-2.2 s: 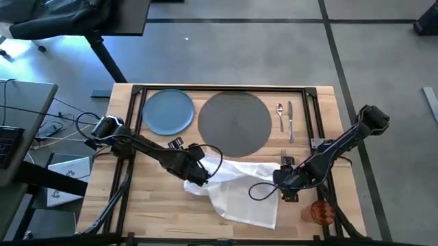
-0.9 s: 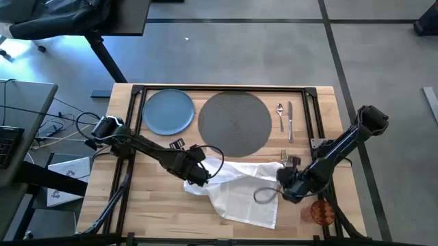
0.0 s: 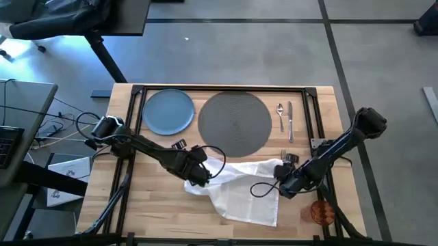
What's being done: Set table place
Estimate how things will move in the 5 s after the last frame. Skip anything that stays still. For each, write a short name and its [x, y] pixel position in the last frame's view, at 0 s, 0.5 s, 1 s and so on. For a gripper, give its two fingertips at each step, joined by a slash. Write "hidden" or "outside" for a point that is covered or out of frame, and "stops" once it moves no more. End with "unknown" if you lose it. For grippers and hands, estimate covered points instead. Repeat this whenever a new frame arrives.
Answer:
white cloth napkin: [240, 188] [240, 186] [237, 173] [237, 172] [238, 187] [234, 174] [232, 161] [232, 166] [231, 160] [232, 159] [232, 165]
left gripper: [203, 165]/[205, 163] [203, 163]/[205, 161] [199, 145]/[201, 143] [194, 158]/[195, 156] [190, 170]/[191, 168] [191, 126]/[193, 124] [197, 130]/[198, 128] [195, 138]/[197, 136] [196, 117]/[197, 115] [194, 122]/[195, 120] [191, 138]/[192, 136]
right gripper: [278, 169]/[280, 167] [278, 166]/[280, 164] [284, 149]/[285, 147] [295, 159]/[296, 157] [301, 172]/[301, 169] [287, 132]/[287, 130] [277, 134]/[278, 132] [280, 139]/[280, 137] [276, 122]/[276, 120] [272, 124]/[273, 121] [278, 141]/[278, 139]

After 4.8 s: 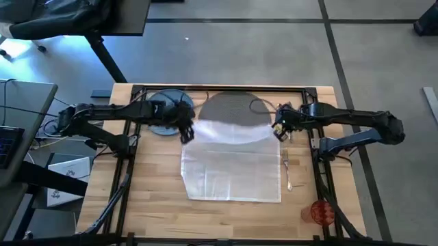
white cloth napkin: [231, 162] [232, 171] [227, 171] [228, 158] [229, 165] [228, 170] [228, 170] [229, 171] [228, 171] [224, 175] [222, 176]
left gripper: [193, 124]/[194, 122] [188, 161]/[189, 159] [194, 128]/[196, 126] [192, 120]/[193, 118] [186, 152]/[187, 150] [184, 180]/[185, 178] [185, 188]/[186, 186] [178, 189]/[181, 180] [192, 167]/[197, 161] [187, 159]/[191, 152] [193, 153]/[197, 147]
right gripper: [272, 126]/[273, 124] [285, 164]/[286, 162] [276, 127]/[276, 125] [272, 130]/[273, 128] [278, 155]/[278, 153] [278, 178]/[278, 176] [275, 184]/[276, 182] [283, 189]/[282, 179] [266, 164]/[266, 159] [261, 173]/[261, 168] [257, 170]/[257, 167]

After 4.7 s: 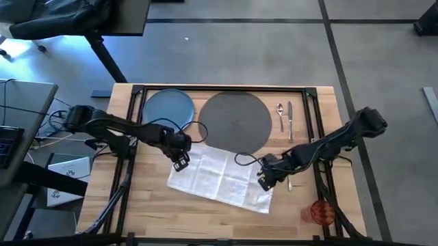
white cloth napkin: [222, 177] [222, 175] [221, 174] [220, 173] [219, 172] [218, 172] [217, 172] [218, 167] [226, 144] [234, 122] [244, 101]
left gripper: [185, 156]/[189, 149] [198, 152]/[202, 146] [211, 147]/[215, 143] [224, 151]/[227, 147] [238, 159]/[240, 157] [245, 165]/[246, 163] [241, 168]/[243, 166] [239, 165]/[241, 163] [236, 130]/[237, 128] [232, 94]/[233, 92] [229, 90]/[231, 87]
right gripper: [259, 176]/[259, 172] [256, 167]/[256, 163] [252, 157]/[253, 153] [251, 155]/[251, 152] [250, 158]/[250, 155] [252, 164]/[253, 159] [258, 173]/[259, 168] [257, 173]/[258, 171] [260, 142]/[261, 139] [263, 110]/[264, 108] [270, 100]/[271, 97]

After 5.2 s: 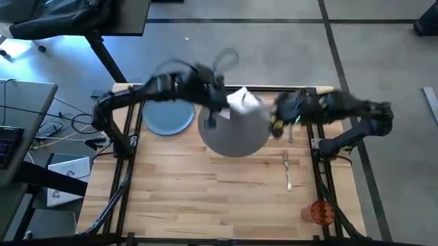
white cloth napkin: [244, 103] [238, 150] [238, 137] [238, 125] [237, 120] [237, 145] [236, 170] [236, 176] [236, 179] stops
left gripper: [229, 107]/[230, 105] [228, 178]/[229, 176] [227, 147]/[229, 145] [227, 116]/[228, 114] [225, 101]/[226, 99] [215, 151]/[217, 149] [206, 201]/[208, 198] [211, 209]/[214, 205] [221, 205]/[223, 200] [226, 204]/[229, 197] [223, 210]/[228, 202]
right gripper: [270, 116]/[270, 113] [268, 176]/[269, 174] [266, 148]/[267, 146] [264, 119]/[265, 117] [262, 106]/[263, 104] [256, 153]/[258, 151] [251, 200]/[253, 198] [247, 216]/[249, 214] [245, 222]/[247, 220] stops

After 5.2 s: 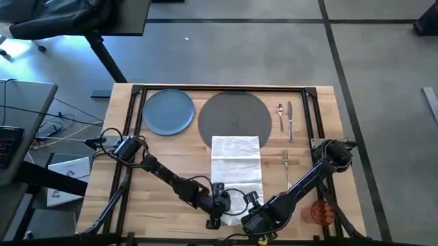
white cloth napkin: [236, 180] [237, 181] [237, 181] [237, 181] [237, 181] [238, 182] [237, 171] [236, 160] [237, 160] stops
left gripper: [222, 212]/[227, 204] [222, 215]/[227, 207] [220, 217]/[226, 210] [216, 220]/[222, 214] [218, 217]/[224, 211] [216, 220]/[222, 215] [208, 200]/[215, 194] [201, 180]/[207, 174] [209, 169]/[215, 162] [215, 168]/[219, 161] [218, 173]/[221, 168]
right gripper: [245, 223]/[247, 221] [246, 223]/[248, 221] [246, 223]/[248, 221] [245, 222]/[247, 220] [245, 222]/[247, 220] [246, 221]/[248, 219] [235, 184]/[237, 182] [225, 147]/[226, 144] [236, 158]/[237, 155] [246, 171]/[247, 169] [245, 165]/[246, 163]

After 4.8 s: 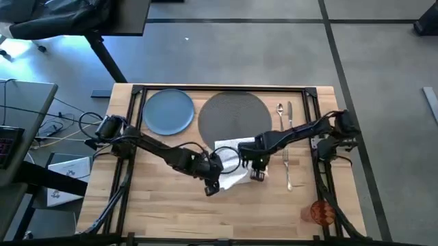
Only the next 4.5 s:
left gripper: [218, 173]/[220, 167] [219, 173]/[222, 168] [221, 173]/[224, 168] [223, 173]/[227, 168] [225, 173]/[228, 168] [227, 173]/[229, 169] [229, 172]/[231, 169] [229, 176]/[231, 172] [227, 180]/[229, 176] [220, 170]/[223, 164]
right gripper: [244, 165]/[245, 163] [246, 166]/[247, 164] [248, 166]/[250, 164] [250, 166]/[252, 164] [252, 168]/[253, 166] [253, 169]/[254, 167] [252, 169]/[253, 167] [251, 169]/[253, 167] [250, 169]/[252, 167] [248, 160]/[248, 156]

